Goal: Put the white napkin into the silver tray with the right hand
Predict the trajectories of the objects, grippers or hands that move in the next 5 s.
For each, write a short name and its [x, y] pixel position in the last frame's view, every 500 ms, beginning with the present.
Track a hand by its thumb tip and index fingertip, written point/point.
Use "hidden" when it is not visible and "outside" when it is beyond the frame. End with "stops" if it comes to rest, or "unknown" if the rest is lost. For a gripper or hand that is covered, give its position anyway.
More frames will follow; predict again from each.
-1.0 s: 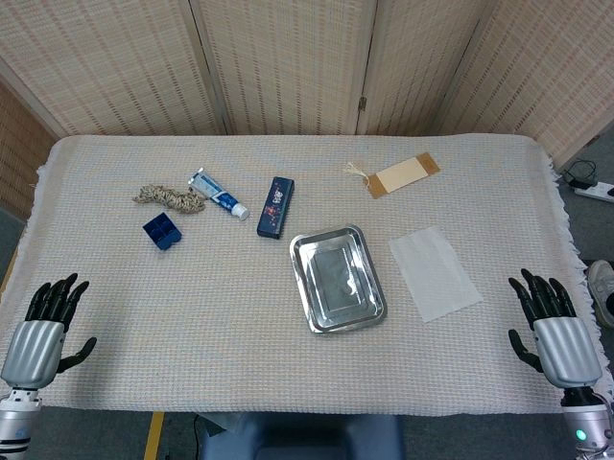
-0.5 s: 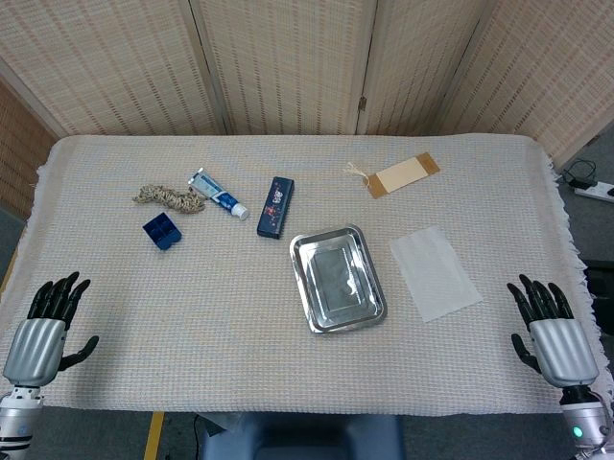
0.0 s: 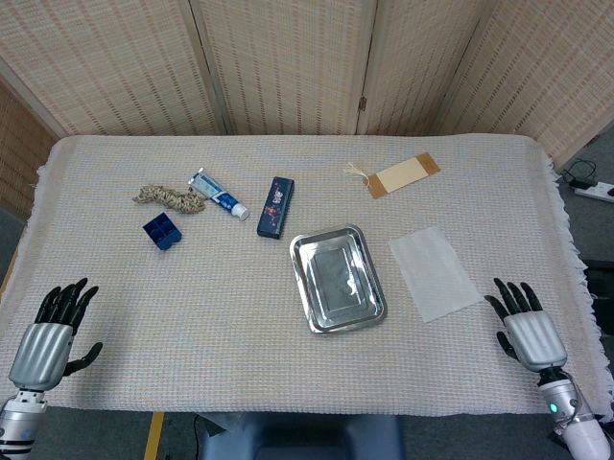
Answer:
white napkin: [434, 273] [434, 273] [434, 273] [431, 273] [431, 273] [432, 282] [427, 275] [395, 250] [348, 244] [333, 270] [332, 277]
left robot hand: [101, 344]/[97, 287] [97, 343]/[93, 286] [89, 337]/[86, 286] [89, 337]/[86, 285] [88, 336]/[85, 285] [88, 336]/[85, 285] [89, 336]/[85, 285] [87, 336]/[82, 284] [84, 336]/[77, 284] [83, 337]/[75, 284] [80, 337]/[72, 283]
right robot hand: [499, 333]/[485, 297] [481, 322]/[469, 293] [463, 313]/[453, 286] [455, 311]/[444, 285] [454, 310]/[442, 285] [455, 316]/[445, 296] [447, 304]/[441, 287] [415, 273]/[411, 256] [372, 272]/[367, 253] [355, 303]/[349, 282] [353, 312]/[347, 291]

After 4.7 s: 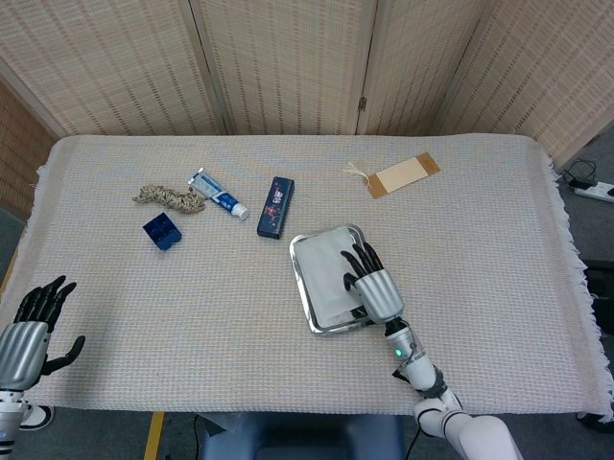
left robot hand: [83, 337]/[75, 284] [78, 337]/[69, 282] [75, 336]/[64, 281] [72, 334]/[59, 279] [71, 333]/[56, 278] [69, 332]/[54, 278] [66, 330]/[50, 276] [65, 328]/[48, 274] [64, 327]/[46, 273] [66, 329]/[49, 274] [69, 330]/[55, 276]
right robot hand: [353, 310]/[347, 289] [353, 313]/[347, 291] [351, 316]/[339, 280] [351, 319]/[331, 263] [362, 316]/[342, 264] [360, 311]/[337, 260] [364, 314]/[339, 265] [364, 314]/[339, 264] [364, 316]/[339, 264] [368, 315]/[344, 260] [411, 328]/[396, 268]

